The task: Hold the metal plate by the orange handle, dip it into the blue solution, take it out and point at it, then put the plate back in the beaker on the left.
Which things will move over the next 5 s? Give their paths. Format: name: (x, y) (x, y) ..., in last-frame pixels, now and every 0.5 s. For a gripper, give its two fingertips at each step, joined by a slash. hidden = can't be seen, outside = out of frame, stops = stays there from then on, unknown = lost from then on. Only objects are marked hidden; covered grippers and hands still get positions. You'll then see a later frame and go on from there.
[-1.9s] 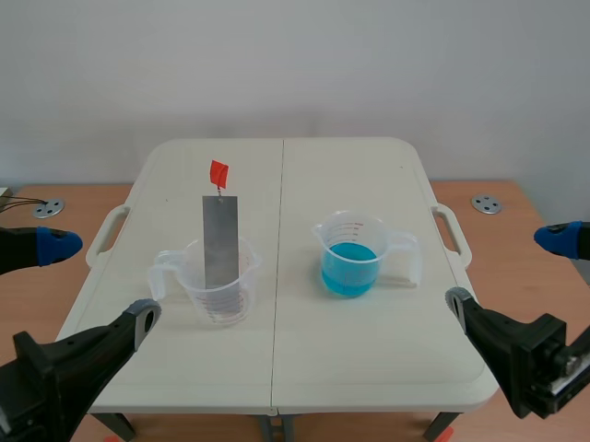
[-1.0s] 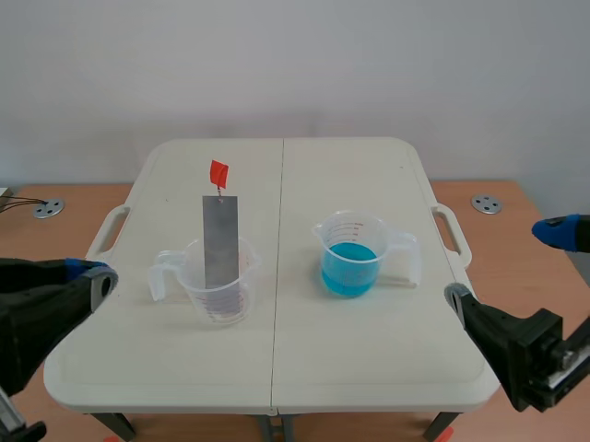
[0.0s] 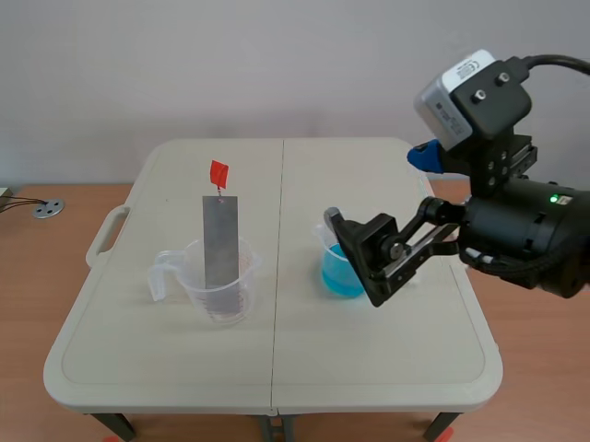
metal plate with orange handle: (221, 247) (221, 247) (221, 247) (221, 247) (221, 247) (221, 247) (221, 247) (219, 247) (208, 248) (203, 250) (203, 236)
robot's right gripper: (344, 212)/(421, 161) (294, 176)/(372, 134) (250, 189)/(323, 150) (236, 205)/(298, 167) (206, 182)/(267, 144) (197, 194)/(246, 161) (194, 195)/(229, 168) (192, 195)/(216, 175) (196, 183)/(197, 182) (178, 190)/(179, 189) (191, 174)/(193, 173)

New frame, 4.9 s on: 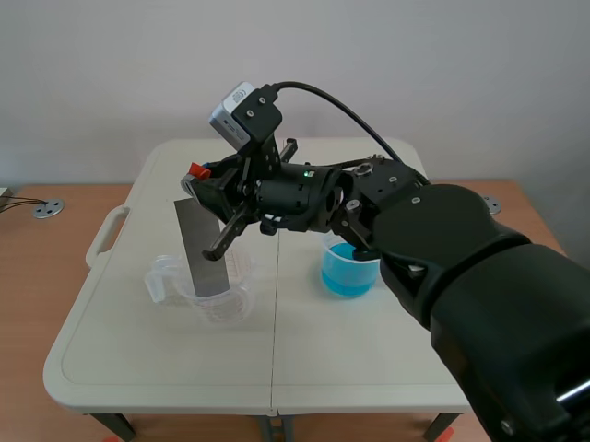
metal plate with orange handle: (202, 239) (205, 228) (198, 211) (204, 176) (277, 140) (343, 133) (359, 134) (363, 135) stops
robot's left gripper: outside outside outside outside outside outside (91, 229)/(91, 229) (206, 195)/(206, 195) (274, 197)/(274, 197) (291, 197)/(291, 197) (291, 197)/(291, 197)
robot's right gripper: (191, 180)/(192, 178) (193, 172)/(195, 170) (186, 138)/(187, 136) (183, 89)/(184, 87) (277, 50)/(279, 48) (362, 42)/(364, 40) (377, 48)/(378, 47) stops

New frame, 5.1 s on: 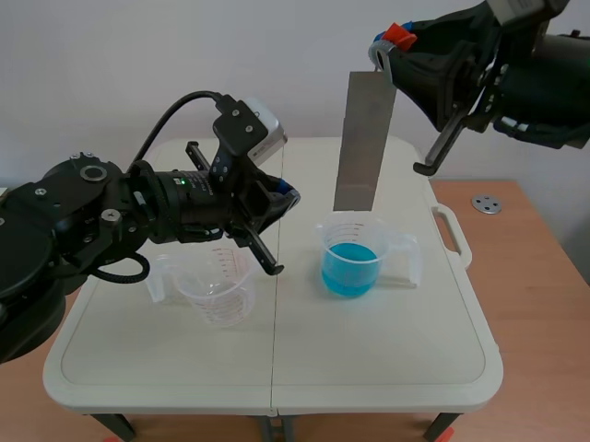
metal plate with orange handle: (365, 132) (368, 131) (364, 136) (372, 167) (360, 194) (353, 218) (351, 226) stops
robot's left gripper: (291, 197)/(291, 197) (211, 204)/(211, 204) (86, 260)/(86, 260) outside outside outside outside stops
robot's right gripper: (384, 45)/(385, 43) (388, 44)/(389, 42) (381, 52)/(383, 51) (380, 93)/(382, 91) (371, 135)/(372, 133) (359, 162)/(360, 161) (360, 173)/(361, 172) stops

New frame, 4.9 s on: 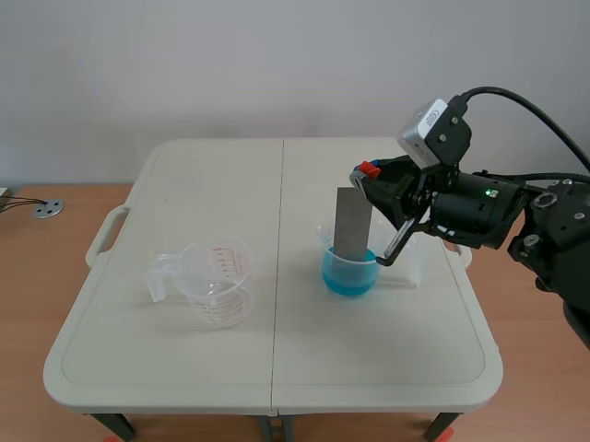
metal plate with orange handle: (351, 226) (350, 227) (350, 227) (350, 223) (359, 192) (364, 161) (366, 132) (368, 112) (367, 106) stops
robot's left gripper: outside outside outside outside outside outside outside (124, 246)/(124, 246) (225, 199)/(225, 199) (281, 194)/(281, 194) (301, 179)/(301, 179)
robot's right gripper: (360, 173)/(361, 172) (358, 174)/(359, 173) (358, 173)/(359, 172) (358, 171)/(359, 170) (373, 128)/(374, 126) (392, 77)/(393, 76) (388, 55)/(389, 53) (383, 20)/(384, 17) stops

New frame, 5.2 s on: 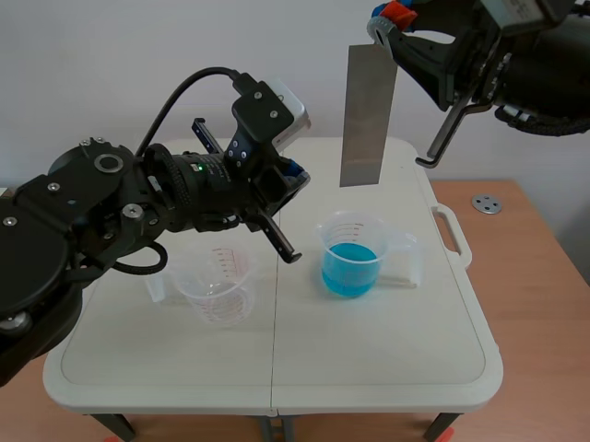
metal plate with orange handle: (368, 106) (367, 106) (368, 106) (360, 112) (298, 115) (226, 120) (173, 141) (173, 173) (187, 199) (198, 233) (206, 252)
robot's left gripper: (301, 178)/(301, 178) (298, 179)/(298, 179) (207, 192)/(207, 192) (83, 267)/(83, 267) outside outside outside outside outside outside outside
robot's right gripper: (382, 18)/(384, 15) (382, 18)/(384, 15) (383, 18)/(384, 15) (379, 19)/(380, 17) (323, 30)/(324, 28) (219, 19)/(220, 16) (150, 36)/(151, 33) (149, 84)/(150, 82) (167, 123)/(168, 121) (166, 166)/(167, 164) (193, 196)/(194, 194)

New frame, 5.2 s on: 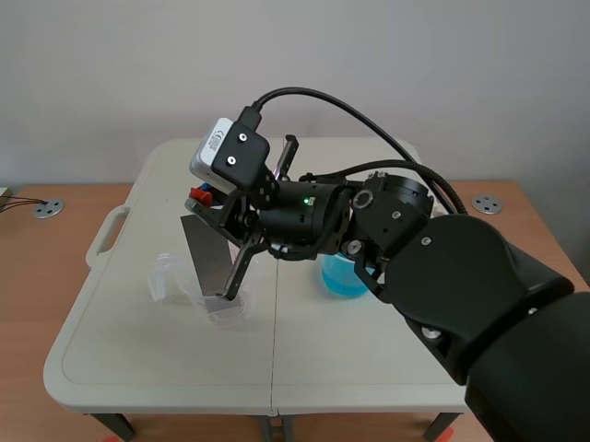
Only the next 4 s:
metal plate with orange handle: (209, 256) (212, 253) (215, 249) stops
robot's left gripper: outside outside outside outside outside/(43, 416) (12, 216)/(88, 265) (61, 206)/(129, 256) (87, 215)/(151, 267) (105, 196)/(168, 252)
robot's right gripper: (197, 198)/(198, 196) (197, 200)/(198, 199) (190, 218)/(217, 173) (184, 214)/(236, 148) (226, 218)/(287, 151) (323, 220)/(393, 151) (367, 277)/(435, 196) (417, 247)/(489, 173) (418, 251)/(488, 176)

